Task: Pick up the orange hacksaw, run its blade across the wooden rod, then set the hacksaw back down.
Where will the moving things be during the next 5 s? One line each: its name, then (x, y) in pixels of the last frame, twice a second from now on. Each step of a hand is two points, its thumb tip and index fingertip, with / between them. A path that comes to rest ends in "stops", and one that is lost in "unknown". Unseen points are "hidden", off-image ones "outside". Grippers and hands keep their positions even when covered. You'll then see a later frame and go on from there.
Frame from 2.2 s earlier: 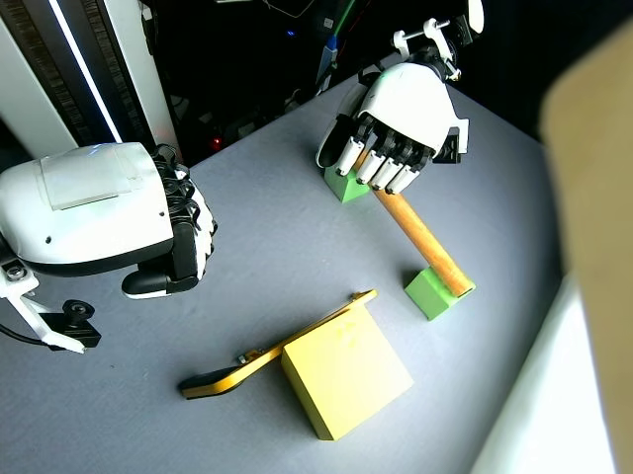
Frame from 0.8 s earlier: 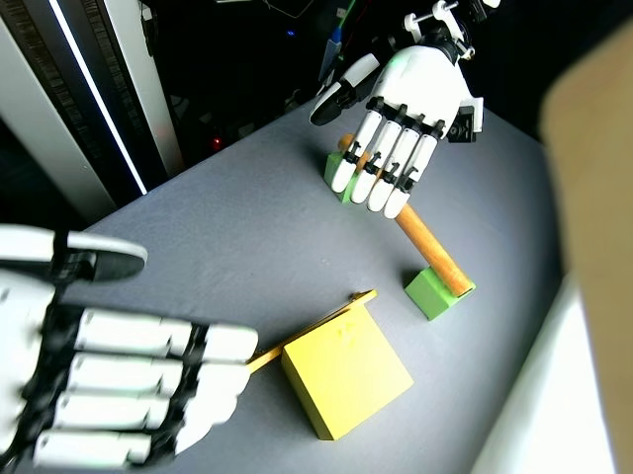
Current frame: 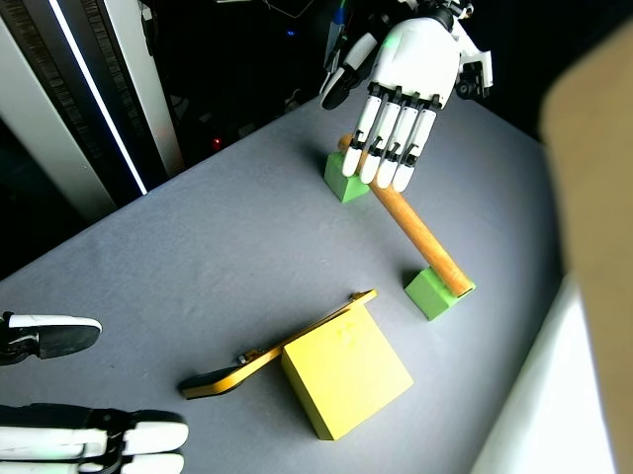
orange hacksaw with black handle: (276, 349) (276, 349) (276, 349) (276, 349) (276, 349) (276, 349) (276, 349) (276, 349) (276, 349) (275, 344) (258, 330)
left robot hand: (100, 330)/(187, 432) (97, 335)/(170, 438) (73, 369)/(152, 449) (86, 389)/(171, 461) (146, 372)/(234, 430) (185, 354)/(273, 402) (203, 349)/(288, 392) (217, 347)/(298, 386) (221, 350)/(300, 387) (225, 349)/(286, 369) (227, 351)/(263, 351)
right robot hand: (325, 107)/(348, 174) (344, 96)/(367, 161) (349, 75)/(362, 141) (341, 61)/(336, 126) (345, 80)/(340, 143) (353, 87)/(350, 150) stops

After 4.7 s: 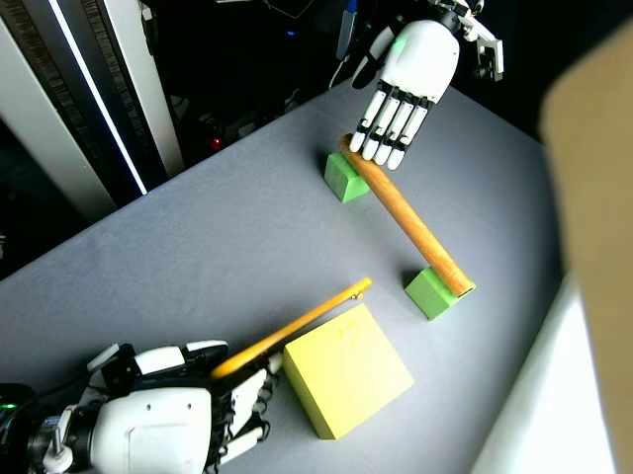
orange hacksaw with black handle: (274, 342) (247, 322) (240, 307) (230, 302) (235, 286) (302, 262) (341, 246) (357, 230) (358, 227) (356, 221) (354, 219)
left robot hand: (226, 348)/(278, 359) (228, 353)/(253, 345) (214, 334)/(246, 327) (179, 309)/(223, 306) (158, 271)/(207, 272) (210, 240)/(260, 248) (261, 237)/(298, 247) (293, 224)/(324, 236) (305, 226)/(332, 237) stops

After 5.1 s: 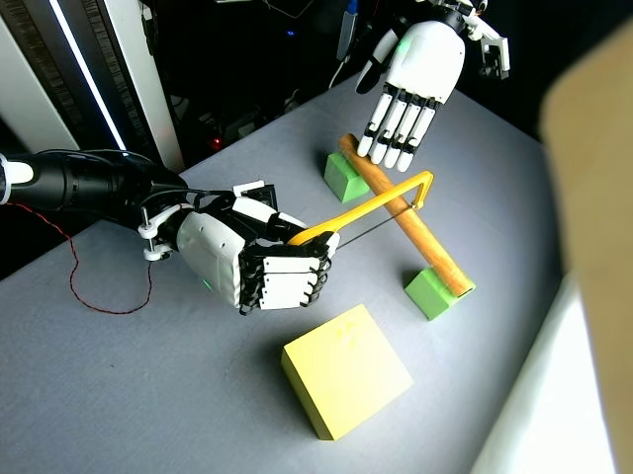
orange hacksaw with black handle: (354, 220) (375, 214) (395, 202) (377, 207) (359, 211) (330, 220) (291, 252) (249, 258) (217, 259) (206, 263) (207, 265)
left robot hand: (307, 227)/(333, 236) (329, 225)/(356, 231) (350, 214)/(378, 219) (329, 219)/(361, 226) (308, 224)/(344, 233) (276, 234)/(315, 244) (259, 242)/(284, 250) (204, 241)/(231, 254) (176, 248)/(195, 260) (168, 256)/(181, 269) (169, 259)/(182, 275)

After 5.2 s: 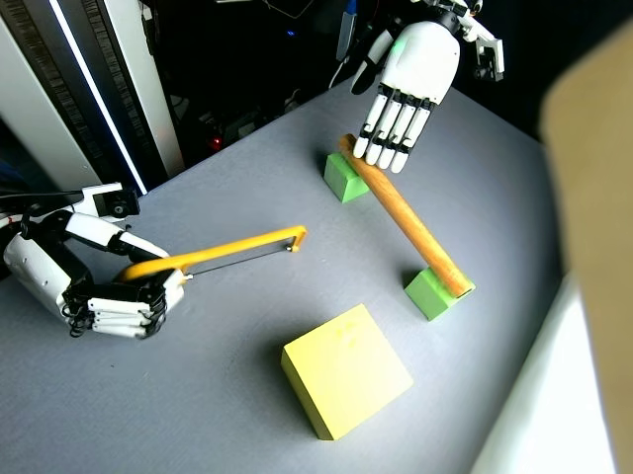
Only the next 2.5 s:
orange hacksaw with black handle: (207, 265) (231, 306) stops
left robot hand: (169, 258)/(182, 276) (166, 236)/(181, 345) (194, 132)/(261, 202) (307, 133)/(316, 53) (210, 190)/(220, 87) (190, 163)/(184, 83)
right robot hand: (354, 93)/(357, 156) (350, 94)/(354, 157) (333, 112)/(344, 178) (315, 97)/(299, 181) (300, 115)/(283, 123) (298, 102)/(298, 102)

